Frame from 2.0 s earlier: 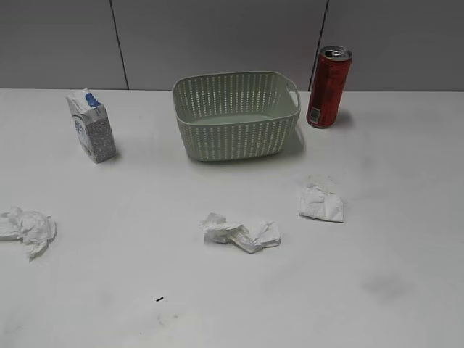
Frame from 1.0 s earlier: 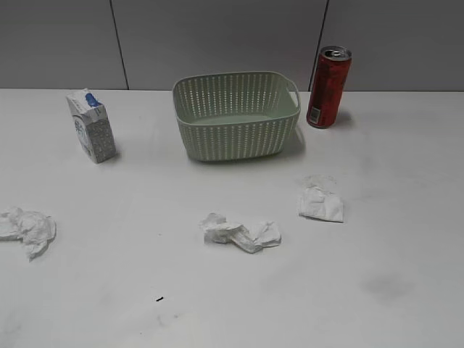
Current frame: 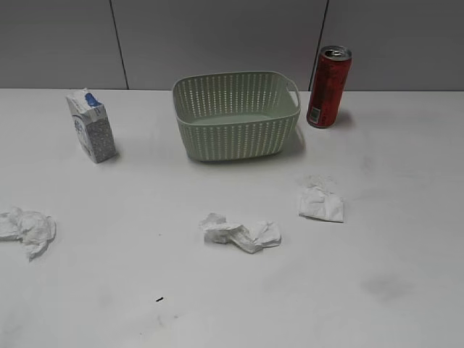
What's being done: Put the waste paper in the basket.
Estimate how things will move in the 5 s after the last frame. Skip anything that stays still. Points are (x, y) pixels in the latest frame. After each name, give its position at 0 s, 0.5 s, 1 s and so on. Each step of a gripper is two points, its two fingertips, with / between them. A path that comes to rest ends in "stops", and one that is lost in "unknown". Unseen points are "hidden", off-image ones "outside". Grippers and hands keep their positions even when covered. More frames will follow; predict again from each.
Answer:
crumpled white tissue wad: (26, 230) (26, 230) (26, 230) (26, 229) (26, 228) (27, 225) (50, 190) (126, 102) (200, 73) (218, 107) (218, 120)
robot's left gripper: outside outside outside outside/(6, 225) (4, 220)/(39, 235) (17, 223)/(37, 231) (24, 221)/(25, 221) (135, 98)/(136, 99) (211, 72)/(212, 72) (204, 88)/(234, 102) (136, 46)/(171, 58)

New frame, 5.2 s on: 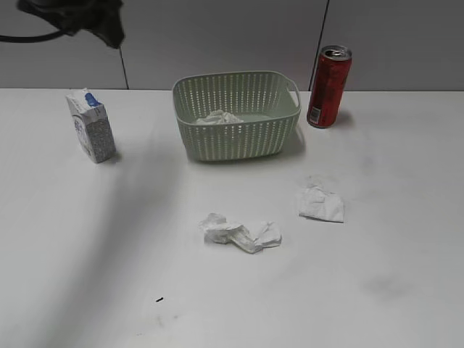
folded white tissue: (321, 204) (321, 204) (321, 204) (321, 204) (321, 204) (321, 204) (322, 206) (310, 179) (271, 104) (237, 46) (237, 94)
robot's left gripper: (78, 28)/(117, 41) outside outside outside stops
robot's right gripper: outside outside outside (431, 145)/outside (327, 169)/(364, 167) (306, 192)/(340, 184) (300, 204)/(331, 198) (314, 201)/(315, 201) (268, 85)/(268, 85) (231, 34)/(232, 34) (215, 72)/(249, 65)

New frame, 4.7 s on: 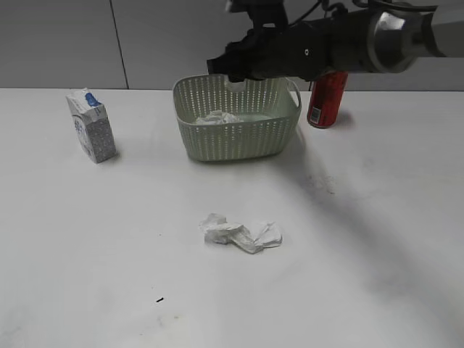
folded white tissue: (236, 80) (238, 104) (239, 115) (239, 115) (239, 115) (239, 115) hidden hidden hidden hidden (239, 115)
twisted white tissue: (240, 233) (240, 233) (240, 233) (240, 233) (240, 233) (240, 233) (240, 233) (238, 233) (233, 226) (231, 152) (228, 77)
robot's left gripper: outside outside outside outside outside (84, 120)/(109, 151) (194, 175)/(211, 206) (237, 203)/(252, 234) (238, 225)/(250, 250) (249, 194)/(249, 195) (267, 45)/(267, 45)
robot's right gripper: (222, 65)/(239, 62) (223, 65)/(259, 58) (288, 139)/(325, 125) (375, 122)/(415, 106) outside outside outside outside stops

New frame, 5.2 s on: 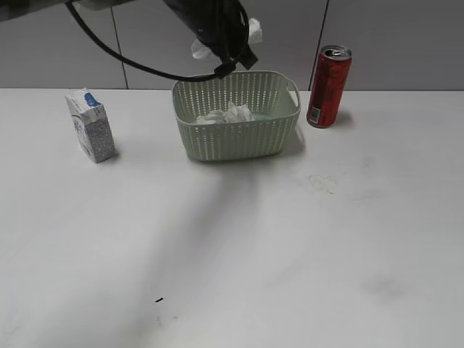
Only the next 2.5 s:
twisted white tissue: (227, 41) (223, 118) (223, 122) stops
robot's left gripper: (240, 50)/(241, 50) (223, 79)/(250, 100) (145, 58)/(178, 75) (25, 40)/(66, 48) outside outside

